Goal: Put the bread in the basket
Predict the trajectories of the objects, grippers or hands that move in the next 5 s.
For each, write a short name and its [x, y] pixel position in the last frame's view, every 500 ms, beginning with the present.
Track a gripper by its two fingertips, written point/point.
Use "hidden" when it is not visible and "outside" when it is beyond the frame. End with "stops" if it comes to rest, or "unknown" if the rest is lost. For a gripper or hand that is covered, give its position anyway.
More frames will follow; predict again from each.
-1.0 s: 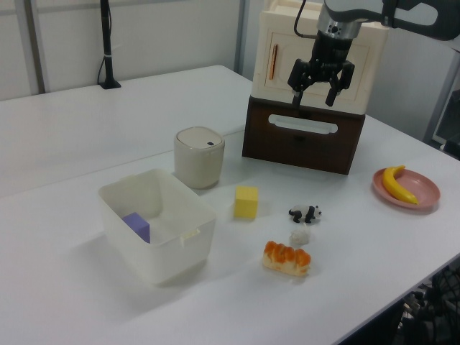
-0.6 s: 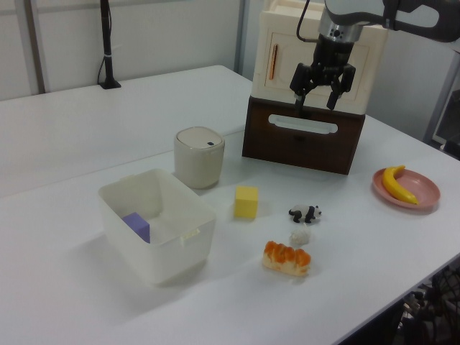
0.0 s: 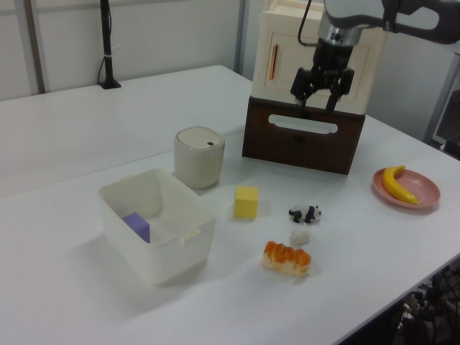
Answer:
bread roll with orange top: [286, 259] [286, 259] [286, 259] [286, 259] [286, 259] [286, 258] [282, 249] [266, 205] [236, 179] [189, 174] [165, 210]
gripper: [328, 113]/[300, 116] [296, 168]/[275, 179] [285, 209]/[266, 225] [284, 210]/[266, 227] [294, 238]/[278, 258] [295, 252]/[281, 274] [285, 258]/[281, 263] [269, 210]/[265, 213] [236, 188]/[232, 191] [183, 176]/[179, 178] [177, 182]/[150, 199]

